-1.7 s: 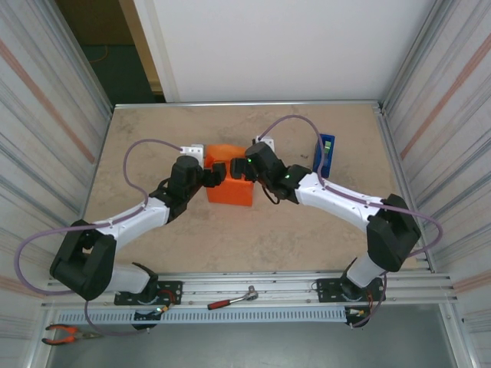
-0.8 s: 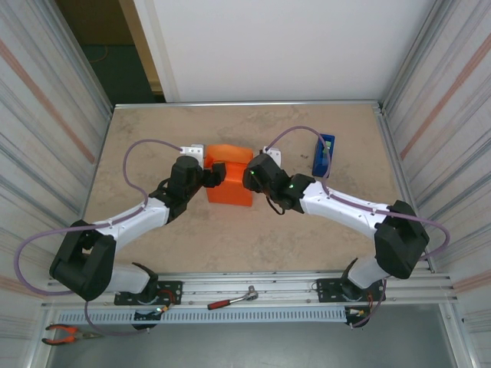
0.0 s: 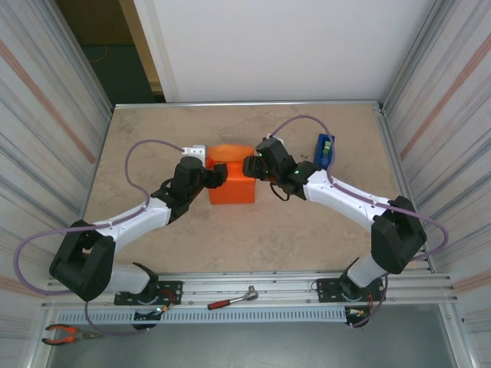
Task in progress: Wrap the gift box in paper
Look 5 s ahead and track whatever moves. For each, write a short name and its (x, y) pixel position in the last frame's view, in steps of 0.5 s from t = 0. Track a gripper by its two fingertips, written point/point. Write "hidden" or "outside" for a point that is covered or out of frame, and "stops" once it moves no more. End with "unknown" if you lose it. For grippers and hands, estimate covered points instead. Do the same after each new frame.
robot's left gripper: (202, 164)/(222, 165) (197, 162)/(220, 163) (184, 148)/(208, 149) (196, 161)/(220, 166) (198, 162)/(222, 165) stops
robot's right gripper: (249, 164)/(267, 165) (244, 164)/(263, 167) (244, 163)/(262, 167) (244, 163)/(262, 167) (244, 163)/(262, 167) (244, 163)/(261, 166) (251, 163)/(254, 163) (245, 162)/(261, 163) (250, 154)/(254, 155) (274, 156)/(279, 158) (262, 162)/(262, 162)

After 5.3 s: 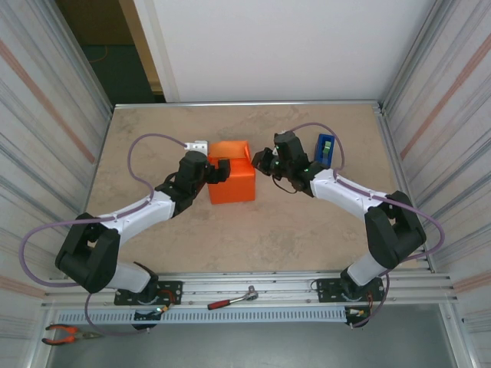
robot's left gripper: (197, 160)/(224, 161) (197, 160)/(224, 161) (197, 160)/(223, 161) (197, 160)/(223, 161) (197, 160)/(223, 161) (197, 161)/(224, 161) (195, 161)/(221, 161) (168, 143)/(188, 137) (194, 155)/(195, 155) (206, 156)/(207, 156) (205, 150)/(205, 150)
robot's right gripper: (253, 159)/(254, 160) (248, 160)/(248, 160) (245, 162)/(246, 162) (255, 154)/(255, 154) (244, 158)/(244, 158) (238, 162)/(238, 162) stops

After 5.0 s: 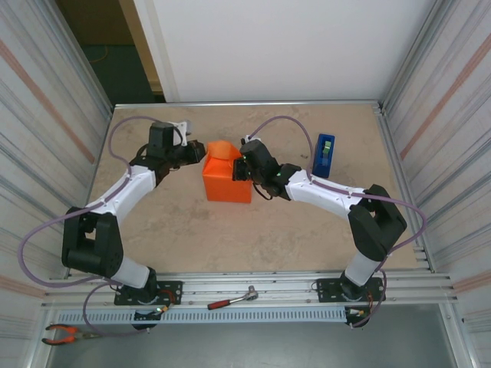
robot's left gripper: (204, 149)/(205, 149) (210, 153)/(211, 153) (215, 161)/(216, 161) (220, 164)/(226, 165) (220, 164)/(229, 164) (220, 163)/(230, 164) (220, 162)/(229, 164) (220, 163)/(231, 164) stops
robot's right gripper: (237, 165)/(237, 165) (237, 165)/(237, 165) (237, 165)/(237, 165) (236, 166)/(236, 166) (236, 166)/(237, 166) (236, 165)/(236, 166) (239, 160)/(239, 160) (240, 171)/(241, 171) (240, 171)/(240, 171) (240, 170)/(241, 170) (259, 141)/(260, 141)

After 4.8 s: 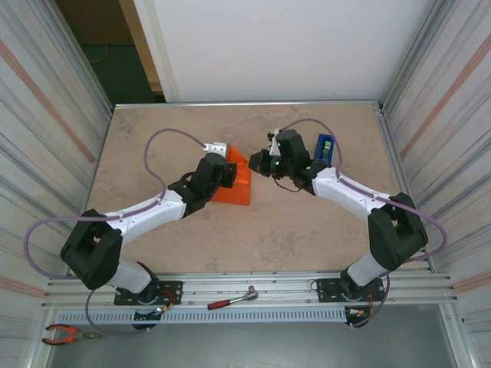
gift box in orange wrapping paper: (228, 176) (228, 177) (227, 178) (226, 180) (226, 181) (226, 182) (226, 182) (226, 182) (226, 182) (226, 186) (227, 190)
robot's left gripper: (219, 165)/(232, 167) (219, 167)/(231, 168) (219, 167)/(231, 169) (219, 167)/(231, 169) (219, 167)/(231, 168) (219, 167)/(231, 169) (207, 153)/(220, 153) (216, 147)/(218, 146) (222, 159)/(224, 158) (224, 164)/(224, 163) (221, 168)/(221, 168)
robot's right gripper: (249, 162)/(249, 162) (254, 135)/(255, 135) (234, 151)/(234, 151) (236, 158)/(237, 158) (237, 159)/(237, 159) (237, 162)/(237, 162) stops

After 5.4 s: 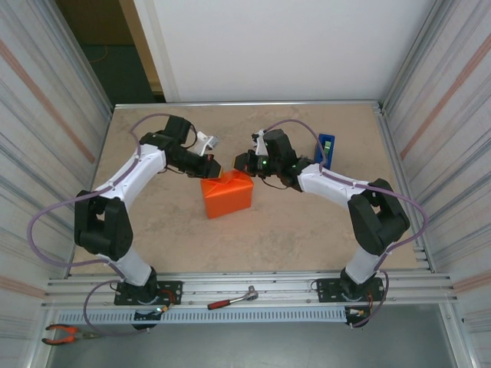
robot's left gripper: (222, 175)/(222, 175) (219, 176)/(219, 176) (223, 185)/(223, 185) (223, 190)/(223, 190) (223, 190)/(223, 190) (223, 189)/(223, 189) (224, 180)/(224, 180) (223, 190)/(223, 190) stops
robot's right gripper: (233, 165)/(234, 165) (232, 166)/(233, 166) (232, 166)/(233, 166) (233, 167)/(233, 167) (225, 178)/(225, 179) (231, 188)/(232, 188) (231, 188)/(232, 188) (231, 187)/(232, 187) (267, 137)/(274, 142) (337, 146)/(344, 159) (330, 152)/(335, 160)

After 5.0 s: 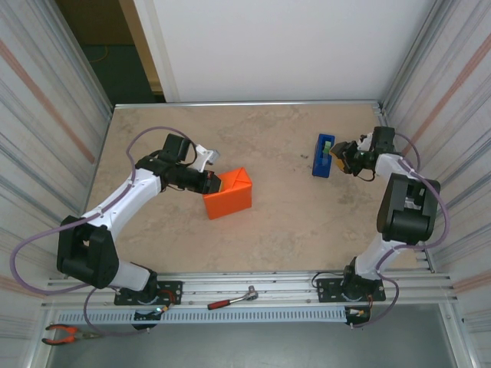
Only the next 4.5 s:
strip of adhesive tape: (325, 154) (325, 154) (325, 154) (325, 154) (325, 154) (326, 153) (325, 156) (324, 163) (323, 167) (321, 171)
robot's right gripper: (330, 152)/(335, 160) (327, 151)/(331, 159) (325, 151)/(329, 157) (324, 154)/(327, 160) (325, 158)/(326, 158) (326, 154)/(326, 155) (325, 161)/(325, 161) (323, 169)/(323, 170) (322, 174)/(323, 174) (320, 172)/(320, 172)

